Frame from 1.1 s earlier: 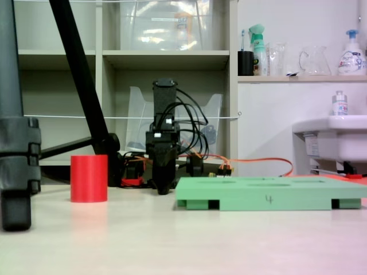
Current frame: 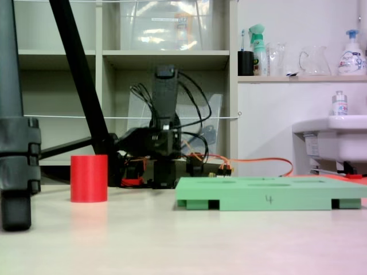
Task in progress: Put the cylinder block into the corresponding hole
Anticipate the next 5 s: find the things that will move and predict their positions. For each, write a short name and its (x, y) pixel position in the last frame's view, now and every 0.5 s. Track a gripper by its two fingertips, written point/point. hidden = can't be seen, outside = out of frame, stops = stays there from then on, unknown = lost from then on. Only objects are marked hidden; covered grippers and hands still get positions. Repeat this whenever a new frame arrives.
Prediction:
red cylinder block: (89, 178) (89, 178) (89, 178) (98, 170) (156, 135) (241, 127) (250, 145) (260, 164) (268, 179) stops
black robot gripper: (116, 147)/(113, 146) (103, 164)/(95, 164) (105, 169)/(82, 170) (107, 169)/(83, 167) (174, 133)/(133, 135) (266, 125)/(227, 126) (277, 139)/(238, 141) (288, 154)/(249, 156) (287, 168)/(250, 170) (239, 177)/(215, 179) (191, 187)/(180, 188)

